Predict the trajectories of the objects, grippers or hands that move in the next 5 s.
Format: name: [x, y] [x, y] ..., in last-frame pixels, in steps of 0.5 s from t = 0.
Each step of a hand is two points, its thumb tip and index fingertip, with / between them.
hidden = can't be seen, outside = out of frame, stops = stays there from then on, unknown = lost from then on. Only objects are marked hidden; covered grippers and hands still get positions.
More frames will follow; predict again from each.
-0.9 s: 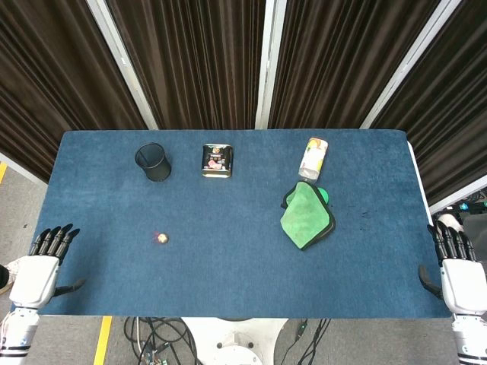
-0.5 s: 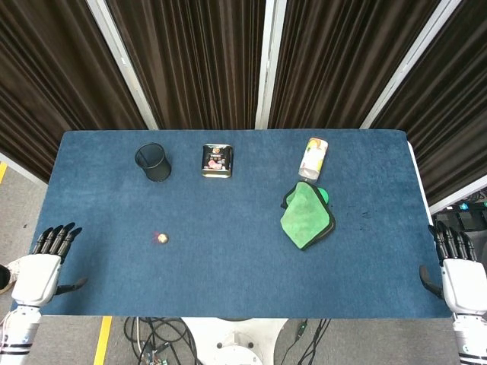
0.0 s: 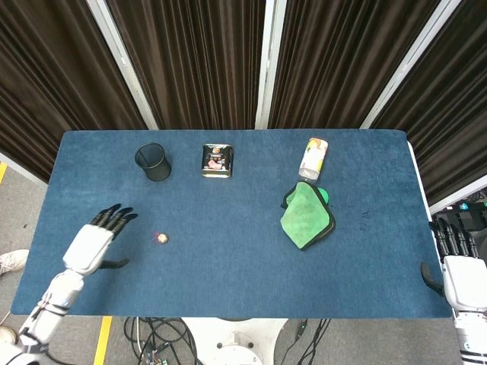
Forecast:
left robot hand: [129, 260]/[137, 215] [159, 249]/[169, 219] [161, 248]/[168, 225] [161, 242]/[164, 228] [161, 241]/[164, 231] [162, 239]/[163, 234] [162, 239]/[163, 233] [162, 239]/[163, 233] [163, 236]/[163, 232] stops

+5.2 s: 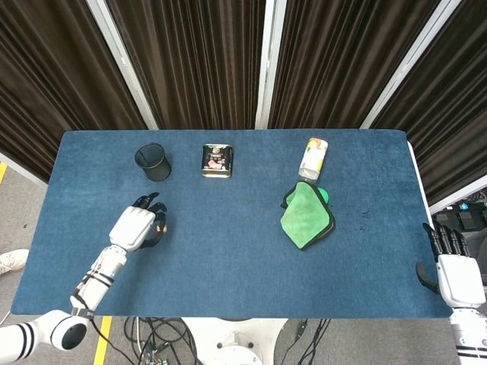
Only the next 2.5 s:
left robot hand: [163, 232]/[161, 228] [154, 227]/[152, 224] [161, 230]/[160, 224] [163, 234]/[163, 229] [164, 235]/[165, 226] [161, 236]/[170, 210]

